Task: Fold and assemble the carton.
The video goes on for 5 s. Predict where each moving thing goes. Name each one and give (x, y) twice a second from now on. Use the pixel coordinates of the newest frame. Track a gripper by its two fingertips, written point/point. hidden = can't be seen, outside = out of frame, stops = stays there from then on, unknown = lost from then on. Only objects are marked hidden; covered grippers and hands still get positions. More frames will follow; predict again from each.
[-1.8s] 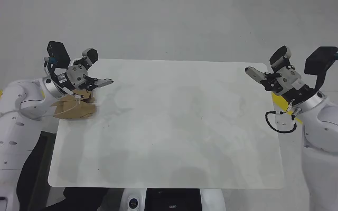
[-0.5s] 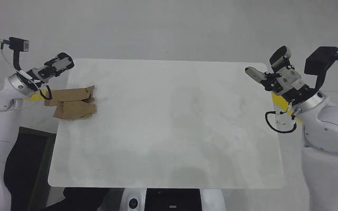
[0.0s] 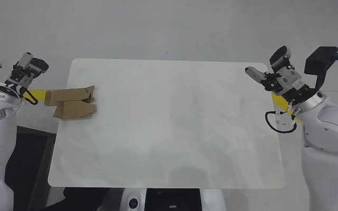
brown cardboard carton: (72, 102) (72, 102) (72, 102) (73, 102) (72, 100) (66, 88) (75, 75) (108, 76) (130, 90) (137, 99) (144, 109)
robot's left gripper: (43, 61)/(28, 54) (22, 83)/(6, 71) (37, 103)/(29, 88) (53, 103)/(48, 89) (54, 94)/(53, 92) (37, 76)/(37, 76) (49, 51)/(49, 51) (97, 51)/(97, 51) (129, 66)/(129, 66) (153, 86)/(153, 86) (156, 89)/(156, 89)
robot's right gripper: (245, 71)/(273, 49) (245, 71)/(273, 49) (245, 71)/(273, 49) (245, 71)/(273, 49) (245, 71)/(273, 49) (245, 71)/(273, 49) (245, 71)/(273, 49) (245, 71)/(273, 49) (245, 71)/(273, 49) (239, 76)/(264, 55) (213, 89)/(230, 69)

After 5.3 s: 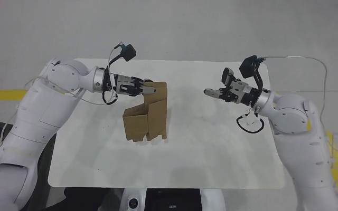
brown cardboard carton: (148, 114) (152, 117) (156, 115) (159, 111) (162, 106) (172, 95) (176, 92) (177, 92) (176, 92) (172, 98) (167, 109)
robot's left gripper: (156, 90)/(156, 91) (160, 92)/(160, 93) (164, 90)/(164, 90) (164, 89)/(164, 89) (154, 68)/(151, 78) (143, 73)/(144, 87) (151, 90)/(153, 106) (158, 95)/(159, 104) (161, 97)/(161, 98) (155, 100)/(155, 100) (152, 110)/(152, 110)
robot's right gripper: (204, 93)/(220, 73) (182, 112)/(186, 88) (167, 120)/(165, 99) (160, 110)/(160, 110) (166, 102)/(166, 101) (178, 88)/(178, 88) (183, 85)/(183, 85) (183, 85)/(183, 85) (183, 84)/(183, 84) (201, 88)/(197, 83) (205, 108)/(199, 103)

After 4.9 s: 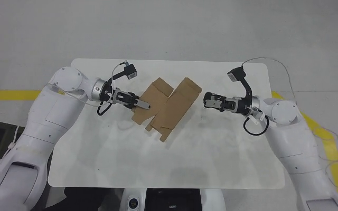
brown cardboard carton: (166, 107) (171, 115) (170, 116) (170, 117) (172, 110) (174, 101) (176, 94) (178, 88) (175, 89) stops
robot's left gripper: (150, 107)/(150, 107) (157, 115)/(157, 115) (154, 112)/(154, 112) (155, 118)/(155, 118) (153, 115)/(153, 115) (149, 108)/(148, 106) (148, 96)/(144, 85) (145, 94)/(136, 79) (147, 91)/(139, 74) (149, 87)/(143, 69) (150, 86)/(149, 75)
robot's right gripper: (206, 104)/(201, 99) (201, 110)/(195, 106) (204, 108)/(197, 105) (190, 110)/(186, 108) (185, 111)/(185, 111) (190, 104)/(189, 104) (191, 91)/(191, 91) (192, 89)/(192, 89) (189, 91)/(189, 91) stops

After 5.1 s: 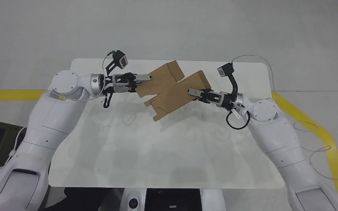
brown cardboard carton: (173, 89) (174, 89) (174, 89) (168, 88) (161, 95) (159, 109) (159, 115) (160, 114) (161, 113) (163, 112) (164, 111)
robot's left gripper: (151, 86)/(150, 76) (150, 85)/(151, 81) (152, 88)/(153, 86) (153, 86)/(153, 86) (149, 91)/(149, 91) (151, 108)/(151, 108) (151, 112)/(151, 112) stops
robot's right gripper: (188, 91)/(187, 91) (189, 91)/(189, 91) (188, 91)/(188, 91) (190, 90)/(189, 90) (212, 96)/(208, 88) (187, 108)/(183, 100) (177, 107)/(176, 103) (171, 108)/(170, 105) (167, 107)/(166, 106) (163, 109)/(163, 108) (161, 109)/(161, 109)

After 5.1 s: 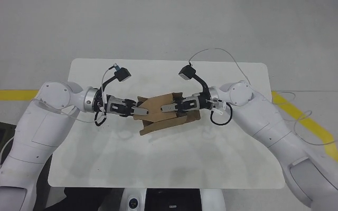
brown cardboard carton: (164, 111) (166, 109) (166, 107) (162, 108) (164, 104) (165, 107) (161, 113) (157, 116) (162, 109) (168, 95) (168, 91)
robot's left gripper: (149, 112)/(149, 112) (144, 108)/(141, 114) (145, 108)/(133, 111) (153, 108)/(144, 114) (154, 107)/(146, 114) (146, 99)/(141, 103) (145, 95)/(141, 99) (147, 100)/(142, 106) (141, 87)/(136, 90) (140, 90)/(135, 97) (145, 99)/(141, 106)
robot's right gripper: (161, 110)/(161, 109) (163, 106)/(163, 106) (161, 104)/(161, 104) (156, 106)/(156, 106) (156, 104)/(156, 104) (164, 102)/(164, 102) (155, 115)/(155, 115) (150, 115)/(150, 115) (156, 107)/(156, 106) (164, 91)/(164, 91) (166, 83)/(166, 83)

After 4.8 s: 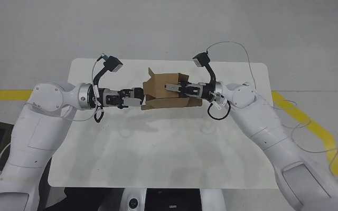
brown cardboard carton: (169, 91) (167, 91) (166, 91) (166, 83) (168, 79) (171, 76) (174, 73) (174, 73) (177, 86) (179, 98) (176, 101)
robot's left gripper: (144, 96)/(141, 103) (147, 104)/(142, 112) (140, 88)/(132, 92) (145, 94)/(141, 98) (148, 102)/(143, 108) (150, 105)/(145, 111) (136, 92)/(127, 98) (136, 92)/(127, 98) (140, 105)/(131, 109) (153, 107)/(146, 111) (156, 103)/(152, 106)
robot's right gripper: (165, 86)/(165, 86) (166, 79)/(166, 79) (160, 87)/(160, 87) (161, 79)/(161, 79) (161, 73)/(161, 73) (165, 73)/(165, 73) (172, 68)/(172, 68) (172, 69)/(172, 69) (176, 84)/(176, 84) (177, 95)/(177, 95) (173, 97)/(173, 97)

